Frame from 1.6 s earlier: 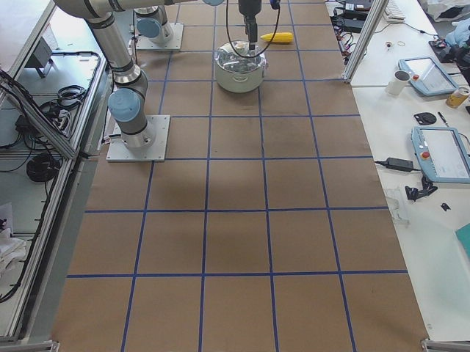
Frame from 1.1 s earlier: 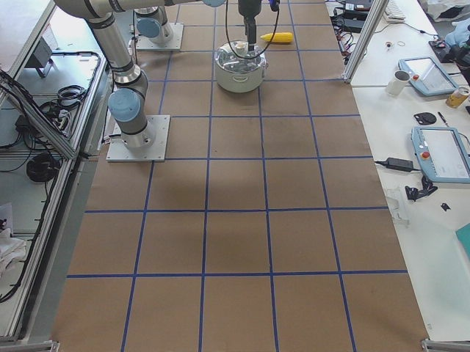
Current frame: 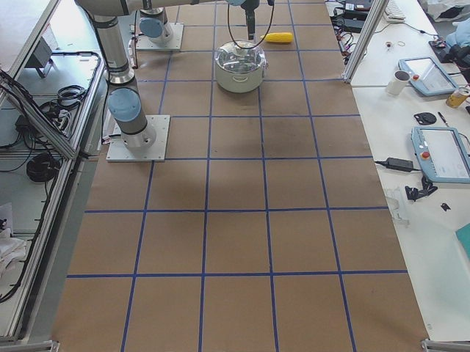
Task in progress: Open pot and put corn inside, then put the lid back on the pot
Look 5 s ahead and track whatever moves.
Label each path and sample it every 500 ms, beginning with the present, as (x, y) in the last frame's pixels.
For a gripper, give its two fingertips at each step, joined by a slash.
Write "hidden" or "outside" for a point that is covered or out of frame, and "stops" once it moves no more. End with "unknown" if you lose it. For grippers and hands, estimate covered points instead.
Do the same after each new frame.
glass pot lid: (240, 56) (240, 56) (240, 56) (241, 56) (247, 55) (253, 54) (260, 60) (266, 76) (267, 81) stops
yellow corn cob: (278, 37) (278, 37) (278, 37) (278, 37) (278, 36) (278, 36) (276, 33) (270, 26) (261, 30) (251, 39) (242, 47)
robot's left gripper: outside (272, 3)/(271, 12) (271, 17)/(273, 25) (270, 25)/(274, 33) (270, 28)/(274, 36) (269, 31)/(274, 38) (271, 31)/(273, 35) (270, 22)/(273, 26) (260, 23)/(263, 26) (247, 35)/(249, 38) (233, 46)/(235, 50)
robot's right gripper: (249, 27)/(250, 40) (242, 37)/(242, 49) (242, 42)/(243, 53) (242, 44)/(242, 53) (242, 46)/(242, 52) (249, 39)/(249, 45) (264, 46)/(265, 53) (272, 65)/(273, 72) (270, 69)/(272, 76) stops

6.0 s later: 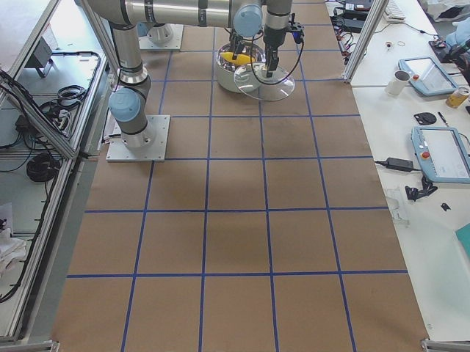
glass pot lid: (264, 82) (264, 77) (259, 70) (252, 61) (244, 52) (241, 50) (241, 53) stops
robot's left gripper: (230, 51)/(233, 59) (233, 41)/(238, 51) (245, 19)/(248, 30) outside/(256, 5) outside outside outside stops
robot's right gripper: (268, 69)/(269, 76) (267, 66)/(269, 74) (264, 55)/(265, 62) (255, 41)/(255, 48) (246, 37)/(246, 44) (244, 40)/(244, 46) (245, 43)/(245, 49) stops

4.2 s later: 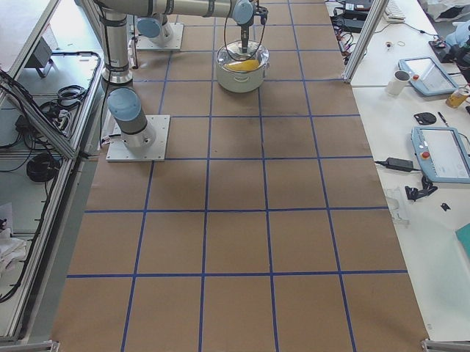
robot's right gripper: (245, 46)/(245, 52) (245, 46)/(244, 52) (244, 45)/(244, 52) (243, 45)/(243, 52) (242, 46)/(242, 52) (243, 45)/(243, 52) (244, 45)/(244, 52) (249, 41)/(250, 52) stops

